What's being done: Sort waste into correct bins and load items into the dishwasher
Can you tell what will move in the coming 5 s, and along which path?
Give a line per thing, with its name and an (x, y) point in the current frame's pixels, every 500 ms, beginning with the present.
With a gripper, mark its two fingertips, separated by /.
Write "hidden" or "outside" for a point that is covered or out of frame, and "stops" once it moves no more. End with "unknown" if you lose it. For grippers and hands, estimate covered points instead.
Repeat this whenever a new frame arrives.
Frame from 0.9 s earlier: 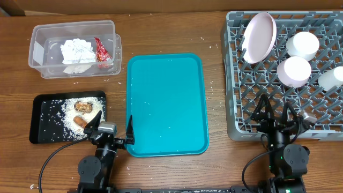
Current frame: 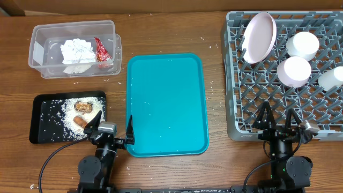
robot's right gripper: (266, 103)/(290, 109) (265, 101)/(289, 106) (269, 100)/(294, 104) (269, 100)/(294, 104) (259, 105)/(284, 109) (254, 107)/(281, 108) stops

